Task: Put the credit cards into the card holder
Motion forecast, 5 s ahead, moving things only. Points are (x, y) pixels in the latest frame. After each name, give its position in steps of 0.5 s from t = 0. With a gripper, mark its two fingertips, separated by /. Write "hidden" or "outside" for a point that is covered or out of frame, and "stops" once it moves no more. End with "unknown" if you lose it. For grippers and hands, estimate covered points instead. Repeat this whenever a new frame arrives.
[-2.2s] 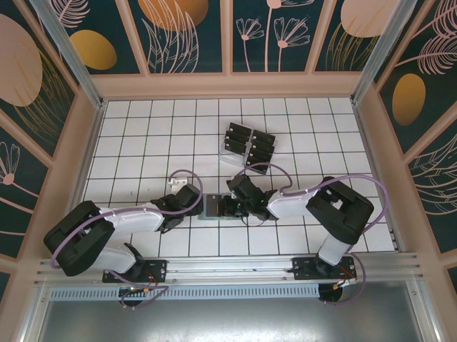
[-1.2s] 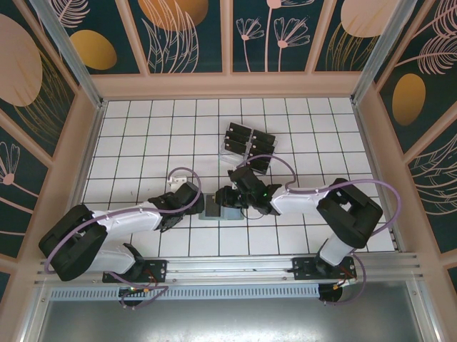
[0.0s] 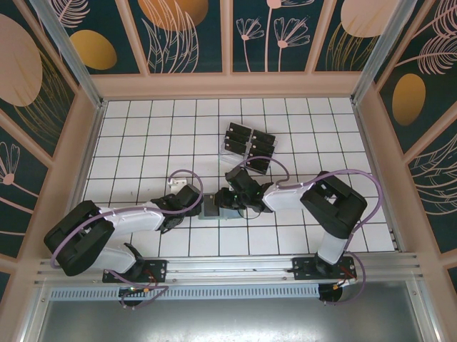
robot's left gripper: (173, 202)/(194, 200) (173, 202)/(194, 200) (172, 192)/(197, 189) (177, 183)/(202, 180) (181, 190)/(205, 186) (182, 189)/(206, 186) (182, 189)/(206, 186) (185, 197)/(208, 198) (192, 200)/(215, 203) (188, 197)/(212, 199) (181, 197)/(204, 197)
robot's right gripper: (216, 201)/(220, 201) (215, 200)/(219, 200) (219, 188)/(226, 188) (227, 192)/(235, 192) (227, 194)/(235, 193) (229, 199)/(238, 197) (224, 197)/(232, 198) (223, 196)/(231, 198) (220, 195)/(227, 198) (217, 196)/(224, 198) (210, 198)/(218, 199)

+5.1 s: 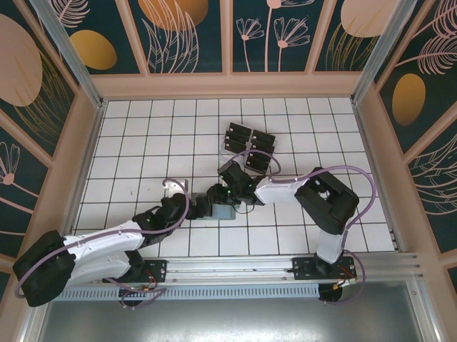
robot's left gripper: (180, 198)/(204, 197) (187, 198)/(209, 201) (186, 197)/(207, 201) (190, 209)/(210, 214) (194, 207)/(213, 213) stops
robot's right gripper: (209, 198)/(218, 198) (209, 197)/(218, 198) (209, 197)/(217, 198) (209, 196)/(217, 198) (209, 196)/(217, 198) (209, 196)/(217, 198) (213, 186)/(221, 189) (218, 191)/(226, 193) (221, 199)/(229, 201) (218, 197)/(226, 200) (215, 198)/(222, 200)

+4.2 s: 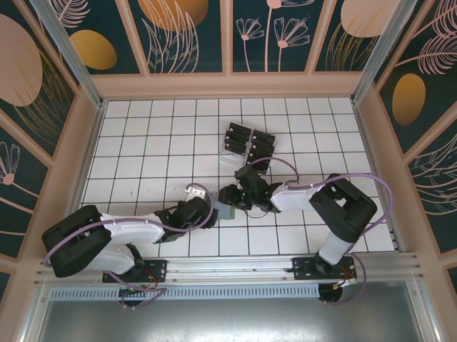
robot's left gripper: (193, 205)/(213, 210) (193, 205)/(213, 210) (193, 205)/(213, 210) (193, 205)/(212, 210) (192, 205)/(214, 210) (188, 204)/(212, 209) (187, 205)/(209, 209) (186, 206)/(207, 207) (185, 206)/(207, 207) (185, 206)/(207, 207) (179, 203)/(203, 204)
robot's right gripper: (220, 198)/(228, 201) (217, 197)/(224, 200) (215, 197)/(221, 200) (217, 194)/(225, 196) (214, 194)/(222, 195) (211, 194)/(219, 196) (211, 194)/(219, 196) (213, 188)/(221, 190) (212, 193)/(220, 195) (207, 193)/(215, 195) (204, 191)/(211, 194)

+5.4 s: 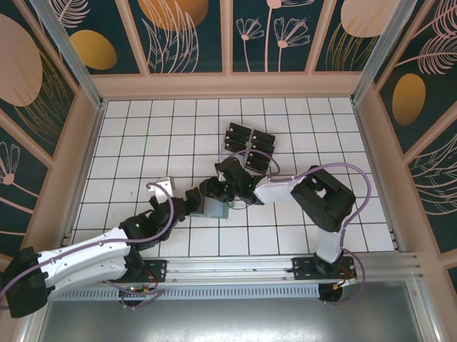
robot's left gripper: (169, 192)/(193, 188) (163, 192)/(188, 186) (169, 187)/(195, 182) (172, 164)/(197, 158) (176, 164)/(199, 157) (179, 165)/(199, 157) stops
robot's right gripper: (200, 191)/(207, 194) (191, 191)/(198, 194) (209, 154)/(216, 155) (248, 145)/(257, 145) (255, 154)/(263, 152) (254, 163)/(261, 160) (255, 155)/(261, 152) (255, 158)/(261, 155) (256, 161)/(259, 159) (254, 161)/(256, 160) (250, 164)/(252, 163)

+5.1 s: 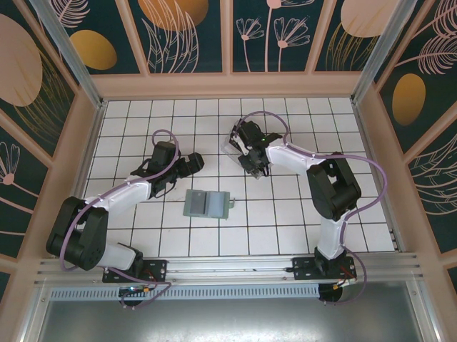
black credit card: (248, 166) (246, 162) (242, 152) (241, 151) (241, 156) (241, 161) (241, 164) (233, 177) (223, 190) (220, 194) (221, 196)
robot's left gripper: (179, 169)/(199, 160) (179, 169)/(199, 160) (178, 170)/(198, 162) (175, 191)/(194, 182) (183, 200)/(201, 191) (186, 202)/(204, 193) (191, 205)/(209, 196) (184, 192)/(206, 186) (176, 200)/(200, 196) (173, 204)/(197, 201) (172, 204)/(196, 201)
robot's right gripper: (250, 164)/(251, 163) (250, 160)/(250, 160) (245, 150)/(246, 150) (242, 151)/(242, 151) (243, 160)/(243, 160) (243, 159)/(243, 159) (243, 162)/(243, 162) (238, 174)/(238, 174) (226, 188)/(226, 188) (226, 191)/(226, 191) (225, 192)/(225, 192)

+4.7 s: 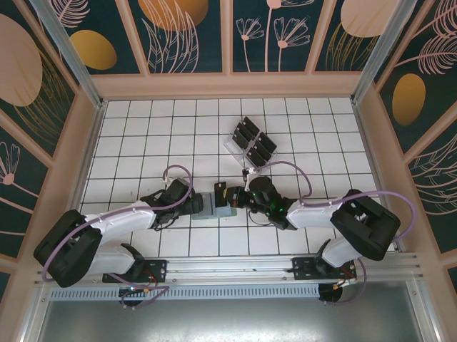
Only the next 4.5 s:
robot's right gripper: (225, 192)/(225, 192) (225, 193)/(225, 193) (225, 194)/(225, 194) (224, 194)/(224, 194) (223, 196)/(223, 196) (221, 197)/(221, 197) (225, 201)/(225, 201) (226, 198)/(226, 198) stops

